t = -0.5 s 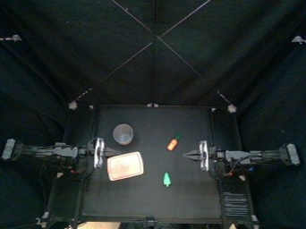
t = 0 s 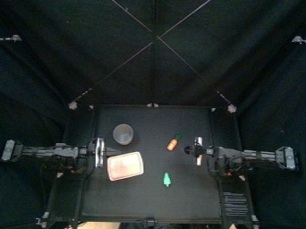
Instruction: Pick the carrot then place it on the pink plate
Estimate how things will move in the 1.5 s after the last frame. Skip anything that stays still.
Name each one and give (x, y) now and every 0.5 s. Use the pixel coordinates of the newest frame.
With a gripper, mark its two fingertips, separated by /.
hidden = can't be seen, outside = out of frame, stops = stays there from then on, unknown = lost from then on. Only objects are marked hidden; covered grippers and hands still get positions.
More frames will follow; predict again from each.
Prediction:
right gripper: (184, 150)/(184, 152) (176, 146)/(176, 153) (167, 140)/(167, 151) (165, 138)/(165, 148)

